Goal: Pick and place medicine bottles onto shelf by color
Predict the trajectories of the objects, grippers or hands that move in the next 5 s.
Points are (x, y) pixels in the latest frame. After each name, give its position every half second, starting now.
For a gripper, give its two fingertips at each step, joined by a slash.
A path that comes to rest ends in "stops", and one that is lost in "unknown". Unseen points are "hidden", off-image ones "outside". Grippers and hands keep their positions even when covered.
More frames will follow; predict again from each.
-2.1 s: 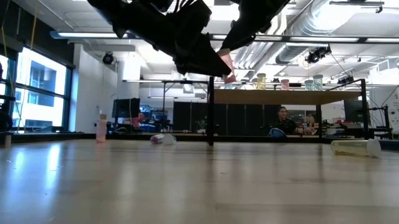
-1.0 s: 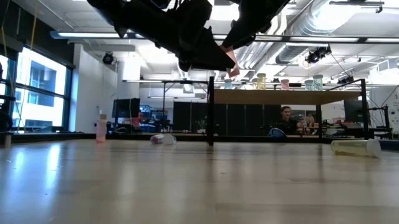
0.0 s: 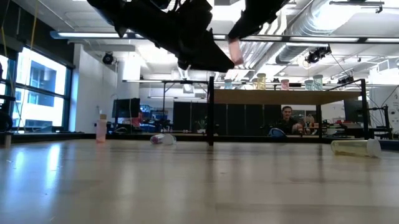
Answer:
pink medicine bottle: (235, 51) (257, 50) (280, 48) (290, 58) (292, 75) (293, 83) stops
robot's left gripper: (228, 69)/(233, 67) (220, 65)/(226, 64) (206, 56)/(212, 55) (204, 60)/(210, 59) (202, 62)/(208, 61) stops
robot's right gripper: (231, 38)/(230, 41) (254, 6)/(256, 8) (281, 29)/(284, 30) (284, 54)/(288, 55) (290, 70)/(295, 70) (287, 77)/(292, 78) stops

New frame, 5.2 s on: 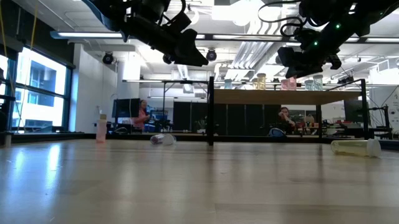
robot's left gripper: (202, 64)/(207, 63) (202, 64)/(207, 63) (198, 63)/(204, 62) (182, 58)/(186, 56) (173, 72)/(176, 68) (157, 88)/(163, 87) (151, 107)/(160, 105) (153, 121)/(163, 120) (155, 131)/(165, 131) (152, 134)/(162, 135) (152, 141)/(159, 142)
robot's right gripper: (287, 78)/(293, 79) (286, 79)/(295, 79) (286, 67)/(295, 68) (276, 53)/(282, 56) (282, 53)/(284, 59) (282, 70)/(285, 74) stops

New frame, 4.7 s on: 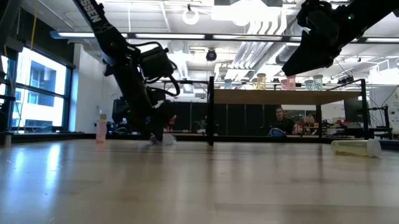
blue medicine bottle with pills: (161, 139) (161, 139) (163, 124) (179, 89) (196, 72) (212, 59) (228, 47) (227, 43) (227, 34) (225, 29) (224, 29)
robot's left gripper: (152, 138)/(160, 139) (153, 141)/(158, 141) (155, 130)/(160, 131) (172, 94)/(176, 93) (195, 63)/(198, 59) (216, 40)/(217, 35) (226, 58)/(227, 54) (225, 57)/(226, 53) (225, 44)/(226, 39) stops
robot's right gripper: (282, 71)/(285, 75) (280, 68)/(283, 72) (278, 65)/(281, 70) (264, 41)/(266, 46) (253, 18)/(254, 25) outside/(248, 7) (230, 10)/(231, 16) (233, 18)/(232, 25) (234, 15)/(232, 23) (228, 18)/(227, 26) (227, 16)/(226, 24)

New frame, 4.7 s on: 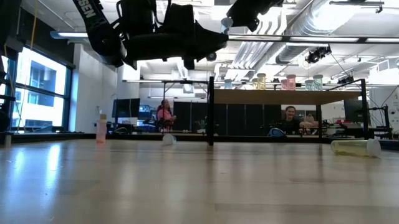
blue medicine bottle with pills: (224, 29) (224, 29) (224, 28) (224, 27) (225, 25) (225, 25) (226, 26) (227, 27) (233, 38) (238, 57) (234, 72)
robot's left gripper: (226, 42)/(227, 38) (226, 41)/(227, 37) (226, 41)/(227, 37) (225, 39)/(227, 35) (226, 35)/(228, 31) (226, 36)/(228, 32) (226, 37)/(228, 33) (223, 45)/(229, 38) (219, 51)/(225, 45) (215, 52)/(222, 46) (196, 50)/(200, 45)
robot's right gripper: (227, 17)/(226, 25) (227, 14)/(226, 22) (228, 13)/(227, 22) (227, 15)/(226, 24) (225, 13)/(224, 22) (225, 15)/(224, 21) (225, 16)/(225, 20) (226, 19)/(226, 23) (232, 22)/(233, 24) (240, 58)/(242, 60) (229, 69)/(231, 71)

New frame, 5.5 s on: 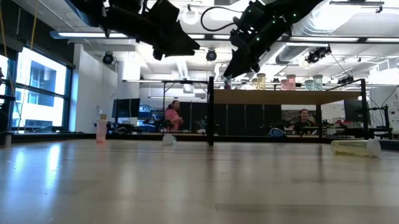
yellow medicine bottle: (261, 82) (261, 82) (268, 82) (277, 81) (286, 80) stops
robot's right gripper: (226, 77)/(228, 79) (231, 76)/(233, 78) (230, 78)/(232, 80) (232, 81)/(235, 84) (231, 72)/(235, 75) (247, 52)/(250, 56) (273, 57)/(276, 61) (296, 48)/(300, 50) (298, 75)/(304, 76) (294, 79)/(298, 80) (294, 78)/(295, 79)

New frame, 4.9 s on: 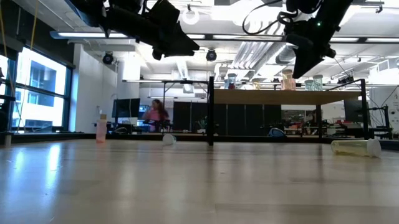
yellow medicine bottle: (287, 80) (283, 80) (279, 81) (275, 81) (275, 81) (275, 81) (275, 81) (274, 81) (264, 74) (262, 78) (262, 82)
robot's right gripper: (295, 78)/(296, 79) (291, 88)/(291, 88) (281, 91)/(281, 91) (284, 76)/(285, 76) (273, 58)/(277, 60) (270, 67)/(276, 70) (269, 75)/(276, 76) (272, 76)/(276, 77) (263, 67)/(266, 68) (260, 71)/(263, 72) (261, 76)/(264, 77)

